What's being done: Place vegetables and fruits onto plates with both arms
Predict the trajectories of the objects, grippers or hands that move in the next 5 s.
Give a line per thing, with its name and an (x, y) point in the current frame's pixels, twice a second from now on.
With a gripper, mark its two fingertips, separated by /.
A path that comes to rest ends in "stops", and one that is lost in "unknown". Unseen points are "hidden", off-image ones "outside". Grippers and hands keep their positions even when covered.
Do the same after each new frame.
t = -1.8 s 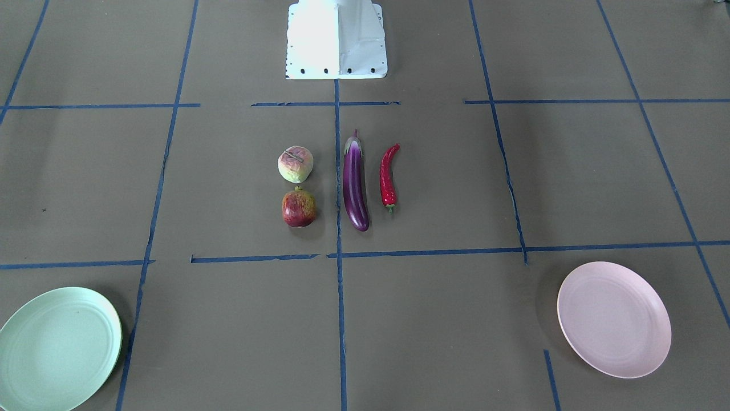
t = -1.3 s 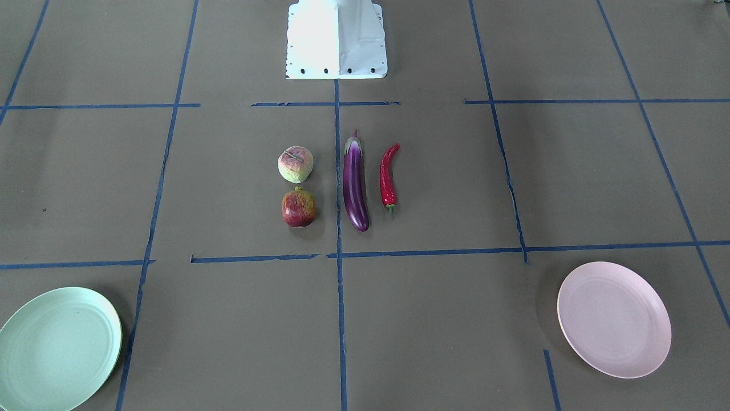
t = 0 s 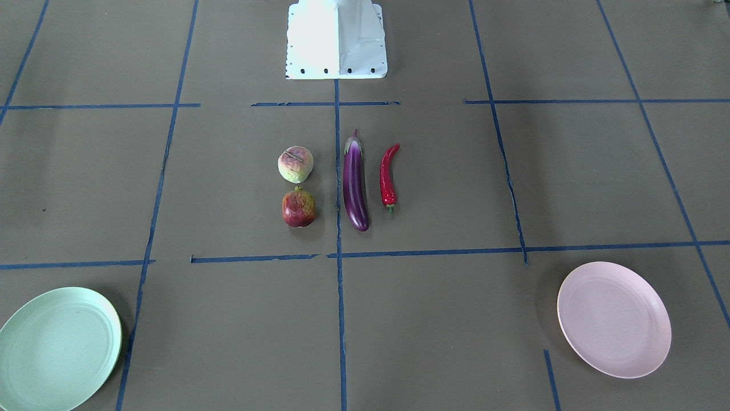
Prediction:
pale peach: (295, 164) (295, 164) (295, 164) (295, 164) (295, 164) (295, 164) (295, 164) (295, 164) (295, 164) (264, 165) (224, 178)
robot's right gripper: outside outside outside (123, 183)/(80, 188) (262, 156)/(223, 155) (315, 143)/(276, 138) (312, 159)/(274, 150) (315, 170)/(279, 159) (312, 174)/(278, 163) (293, 175)/(266, 166) (197, 197)/(164, 189)

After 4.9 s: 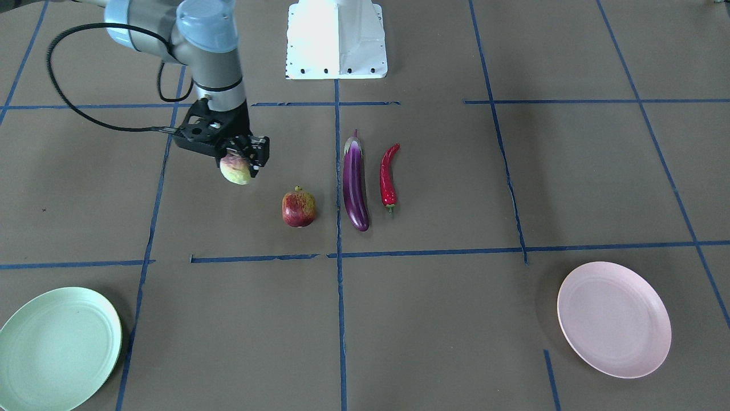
pale peach: (237, 166) (177, 220) (117, 275) (57, 329) (52, 333) stops
red-green pomegranate: (299, 208) (299, 208) (299, 208) (299, 208) (299, 208) (299, 208) (299, 208) (299, 208) (298, 208) (291, 214) (202, 267)
robot's right gripper: (221, 185)/(189, 177) (123, 270)/(84, 261) (66, 332)/(26, 325) (88, 330)/(39, 324) (208, 265)/(165, 261) (306, 203)/(267, 200) (320, 186)/(278, 187) (317, 197)/(277, 199) (319, 210)/(280, 212) (310, 219)/(278, 221) (215, 264)/(175, 267)

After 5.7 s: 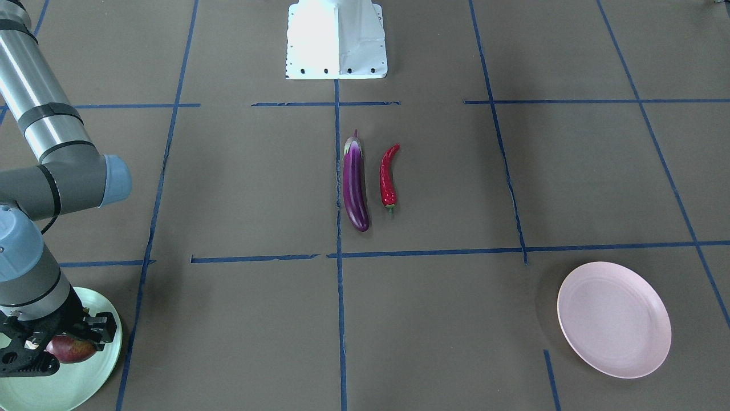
red-green pomegranate: (72, 342) (78, 343) (84, 343) (90, 342) (94, 338) stops
purple eggplant: (355, 183) (355, 183) (355, 183) (355, 183) (355, 183) (355, 183) (355, 183) (355, 183) (404, 211) (452, 239) (512, 270)
robot's left gripper: outside outside outside (722, 156)/(681, 150) (562, 181)/(522, 175) (421, 190)/(381, 191) (364, 192)/(325, 195) (372, 196)/(335, 200) (366, 198)/(342, 200) (382, 217)/(365, 220) (537, 290)/(518, 295)
robot's right gripper: (99, 348)/(55, 348) (94, 348)/(47, 348) (71, 350)/(11, 353) (40, 301)/outside (54, 235)/(9, 246) (68, 225)/(24, 237) (78, 223)/(34, 236) (81, 223)/(37, 235) stops

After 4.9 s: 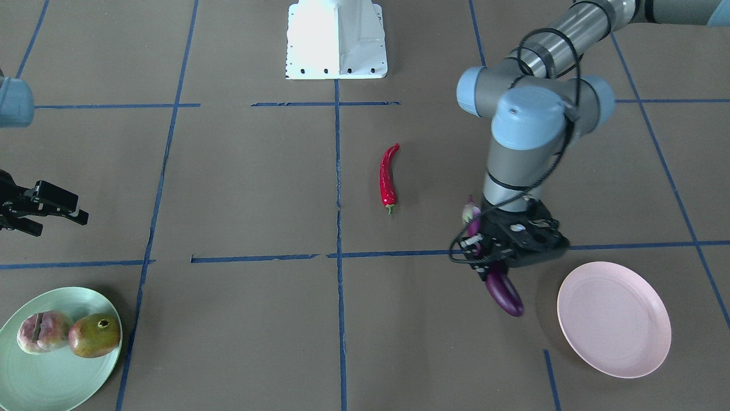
purple eggplant: (489, 260) (592, 305) (609, 316) (614, 322) (619, 328) stops
red chili pepper: (388, 179) (388, 179) (388, 179) (388, 179) (388, 179) (388, 179) (388, 180) (390, 183) (507, 244) (598, 303) (600, 320)
robot's left gripper: (497, 273)/(479, 277) (641, 338)/(625, 343) (666, 337)/(627, 350) (565, 301)/(524, 309) (444, 211)/(403, 212) (407, 181)/(371, 180) (400, 187)/(365, 186) (394, 194)/(383, 194) (508, 252)/(496, 254) (628, 325)/(617, 330) (607, 330)/(595, 335)
robot's right gripper: (86, 221)/(43, 232) (85, 221)/(42, 232) (92, 222)/(49, 233) (92, 227)/(47, 237) (81, 217)/(35, 223) (72, 210)/(26, 215) (72, 209)/(26, 214) (72, 208)/(26, 214) (71, 208)/(24, 213) (69, 203)/(23, 209) (69, 201)/(23, 207)

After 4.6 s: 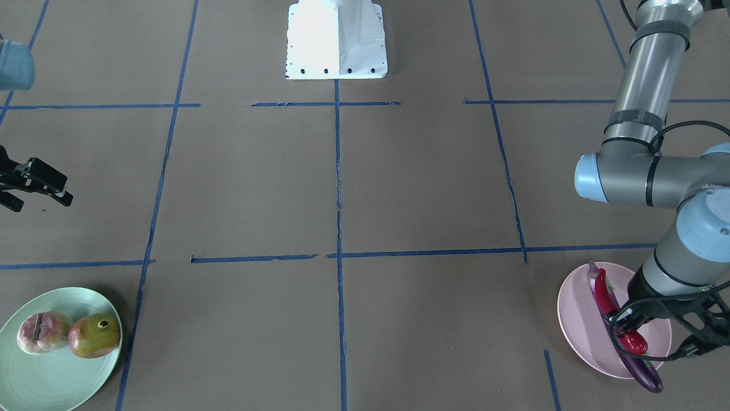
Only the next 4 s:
red chili pepper: (617, 316) (595, 321) stops
robot's left gripper: (628, 331)/(617, 336) (606, 329)/(593, 334) (675, 323)/(634, 332) outside outside outside outside outside outside
robot's right gripper: (69, 202)/(23, 208) (69, 201)/(23, 207) (10, 203)/outside outside outside outside outside outside outside

